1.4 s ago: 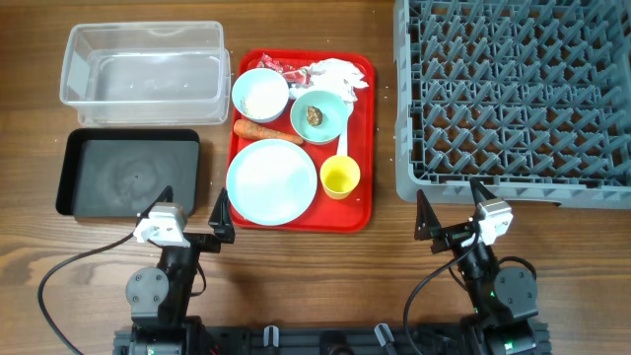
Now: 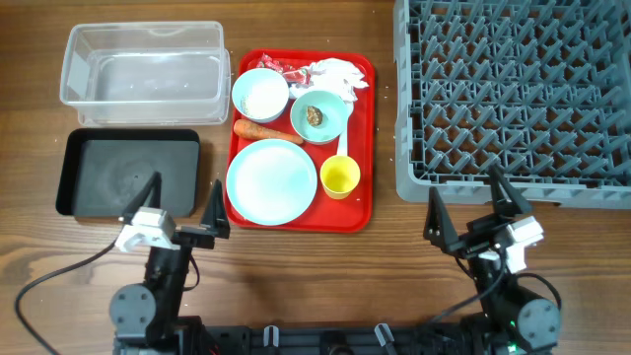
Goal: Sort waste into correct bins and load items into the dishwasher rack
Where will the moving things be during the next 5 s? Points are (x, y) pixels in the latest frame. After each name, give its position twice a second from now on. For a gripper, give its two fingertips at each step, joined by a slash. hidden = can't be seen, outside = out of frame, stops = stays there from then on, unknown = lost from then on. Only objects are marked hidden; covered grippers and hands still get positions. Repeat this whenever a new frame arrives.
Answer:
yellow cup: (339, 177) (339, 177) (339, 177) (337, 174) (328, 160) (305, 118) (292, 72) (344, 75) (418, 70) (471, 135) (467, 161)
robot's left gripper: (161, 173)/(216, 180) (183, 110)/(236, 113) (219, 70)/(268, 69) (267, 138)/(306, 141) (318, 165)/(319, 166) (275, 87)/(275, 87) (279, 71)/(279, 71) (307, 83)/(307, 83) (265, 85)/(293, 83) (248, 88)/(283, 85) (243, 94)/(283, 90)
robot's right gripper: (434, 187)/(490, 167) (411, 141)/(470, 108) (371, 119)/(414, 90) (381, 126)/(428, 110) (389, 120)/(438, 116) (357, 94)/(397, 73) (315, 106)/(318, 62) (317, 102)/(318, 72) (410, 73)/(420, 71) (481, 135)/(517, 147) (454, 155)/(487, 163)

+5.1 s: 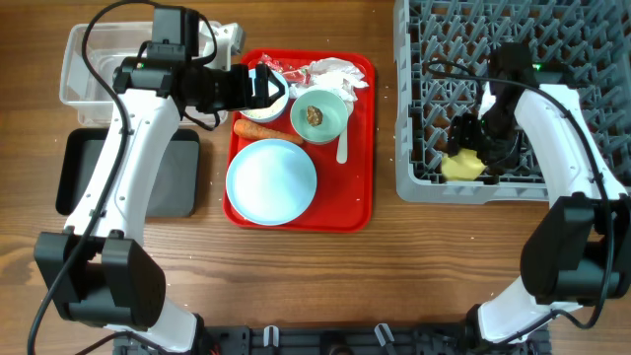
light blue plate: (271, 181) (272, 182) (273, 183) (282, 188) hidden hidden hidden (489, 52) stops
carrot: (266, 132) (266, 132) (266, 132) (265, 140) (265, 142) (265, 143) (265, 143) (265, 143) (263, 148) (232, 168) (142, 170)
robot's left gripper: (242, 94)/(283, 90) (216, 106)/(258, 97) (180, 111)/(228, 101) (180, 109)/(228, 100) (179, 109)/(228, 99) (179, 109)/(227, 99) (181, 111)/(229, 101) (238, 146)/(266, 130) (251, 147)/(270, 135) (247, 170)/(253, 167) (113, 164)/(119, 156)
robot's right gripper: (451, 155)/(489, 164) (378, 107)/(416, 105) (299, 174)/(321, 166) (329, 162)/(329, 162) (570, 41)/(571, 42) (496, 53)/(531, 56) (411, 49)/(464, 42) (390, 86)/(439, 79) (394, 92)/(440, 86) stops

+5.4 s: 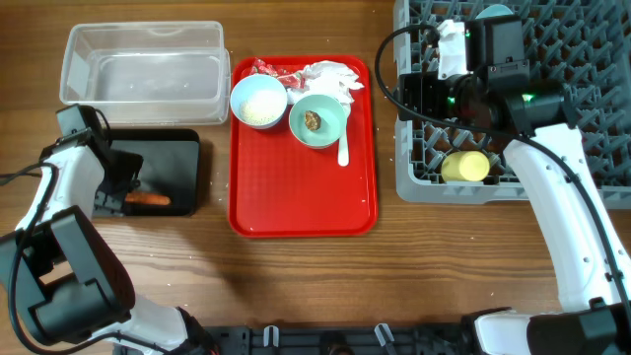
green bowl: (317, 120) (317, 120) (317, 120) hidden (301, 128) (200, 150) (151, 149) (128, 150) (125, 162) (130, 158) (133, 152)
brown food scrap: (313, 120) (313, 120) hidden hidden hidden (172, 160) hidden hidden (120, 175) hidden hidden
robot's left gripper: (121, 206)/(133, 174) (183, 130)/(226, 112) (289, 113)/(329, 116) (330, 136)/(342, 144) (325, 129)/(325, 129) (203, 138)/(203, 138) (119, 129)/(119, 129) (121, 131)/(121, 131) (119, 143)/(119, 143) (125, 139)/(125, 139) (122, 132)/(122, 132)
robot's right gripper: (394, 93)/(441, 87) (388, 78)/(437, 75) (386, 81)/(434, 79) (386, 84)/(434, 82) (386, 85)/(434, 82) (386, 86)/(435, 84) (386, 88)/(435, 85) stops

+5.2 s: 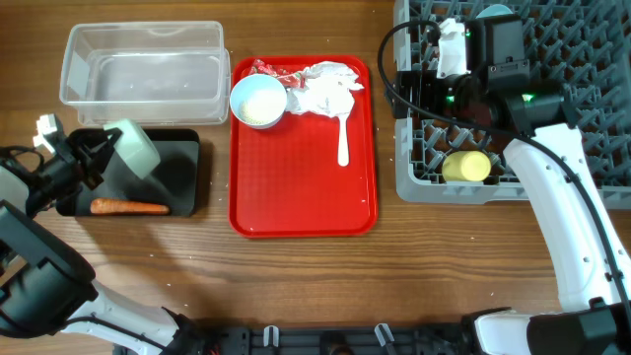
green bowl: (132, 149) (133, 148) (140, 135) (174, 123) (268, 152) (286, 168) (286, 168) (326, 116) (408, 48) (465, 15) (458, 19)
robot's left gripper: (121, 132)/(121, 132) (119, 131)/(119, 131) (119, 132)/(119, 132) (190, 101)/(190, 101) (297, 155)/(297, 155) (293, 161)/(314, 165) (165, 122)/(201, 103) (164, 125)/(204, 102) stops
robot's right gripper: (386, 91)/(435, 89) (386, 90)/(435, 88) (386, 84)/(434, 81) (386, 84)/(434, 81) (386, 84)/(435, 81) (387, 83)/(436, 80) (303, 152)/(330, 145) (319, 159)/(319, 159) (455, 24)/(455, 24) (473, 2)/(473, 2) (471, 8)/(471, 8)

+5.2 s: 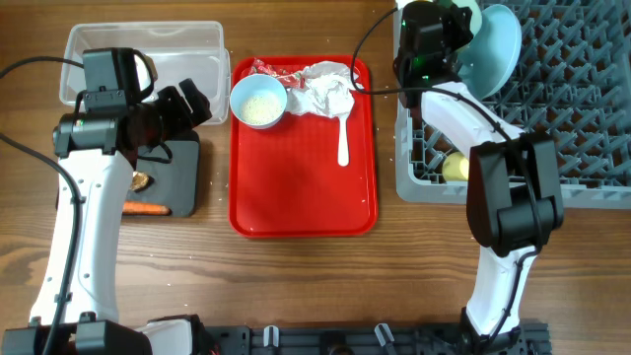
green bowl: (456, 20) (433, 45) (425, 50) stops
light blue bowl: (258, 102) (258, 102) (258, 102) (258, 102) hidden hidden hidden (269, 169) stops
white rice: (260, 108) (260, 108) (260, 108) (260, 108) hidden hidden hidden (271, 176) stops
robot's left gripper: (163, 126)/(206, 102) (163, 126)/(206, 102) (163, 127)/(207, 103) (204, 120)/(249, 119) (269, 107)/(293, 114) (281, 115)/(287, 117) (281, 137)/(282, 137) (296, 177)/(307, 180) (242, 150)/(259, 149) (238, 149)/(249, 148) (296, 169)/(309, 173)
robot's right gripper: (468, 11)/(468, 10) (416, 42)/(443, 22) (398, 50)/(437, 27) (334, 70)/(371, 51) (360, 78)/(398, 67) (361, 81)/(398, 71) (362, 85)/(399, 75) (362, 86)/(399, 76) (353, 91)/(387, 84) (313, 127)/(342, 120) (369, 113)/(400, 116)

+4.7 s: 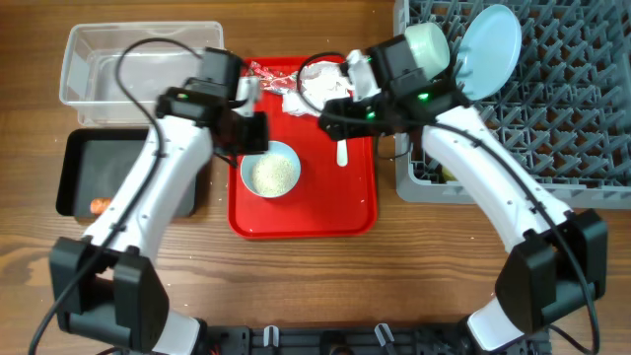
light blue bowl: (270, 170) (270, 170) (191, 156) (162, 156) (157, 153) (151, 151) (146, 151) (148, 148) (166, 144) (225, 146) (300, 162)
white rice: (272, 175) (272, 175) (190, 159) (158, 167) (152, 170) (150, 177) (148, 187) (151, 185) (151, 185) (149, 181) (146, 175)
robot's left gripper: (256, 141)/(266, 141) (295, 175)/(296, 176) (231, 140)/(231, 140) (169, 140)/(169, 140) (162, 137)/(162, 137) (157, 139)/(157, 139) (139, 136)/(138, 136) (137, 134)/(137, 134) (133, 128)/(133, 128) (272, 158)/(272, 158) (285, 155)/(306, 159)
robot's right gripper: (320, 123)/(349, 119) (369, 113)/(399, 116) (369, 113)/(400, 116) (370, 117)/(401, 120) (370, 119)/(401, 122) (371, 122)/(402, 125) (371, 124)/(402, 127) (372, 124)/(402, 127) (371, 123)/(402, 127) (370, 116)/(401, 119) (367, 112)/(398, 114)

